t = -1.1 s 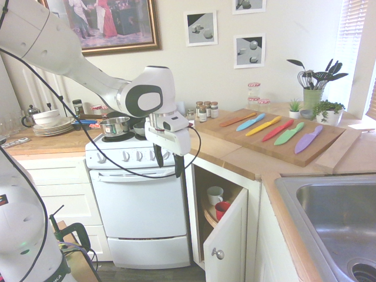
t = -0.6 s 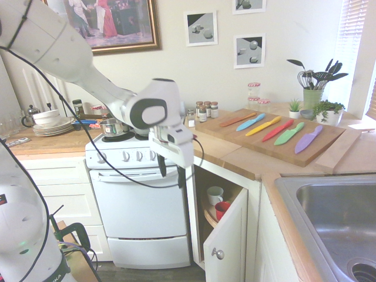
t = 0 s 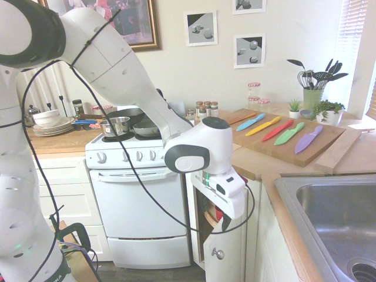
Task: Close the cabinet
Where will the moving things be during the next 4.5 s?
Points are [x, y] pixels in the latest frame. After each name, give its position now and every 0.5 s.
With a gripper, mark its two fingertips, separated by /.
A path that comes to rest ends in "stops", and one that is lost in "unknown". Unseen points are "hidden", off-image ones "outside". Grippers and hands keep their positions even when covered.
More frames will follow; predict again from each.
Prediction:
white cabinet door: [227, 244] [227, 244] [227, 244] [227, 244] [226, 244] [226, 244] [226, 244] [226, 244] [218, 242] [211, 239]
robot gripper: [204, 212]/[224, 231] [216, 217]/[236, 238] [231, 220]/[253, 240] [230, 225]/[249, 243] [230, 230]/[244, 246] [228, 235]/[239, 247] [226, 239]/[233, 247] [224, 242]/[227, 246] [212, 232]/[214, 234] [200, 215]/[202, 216]

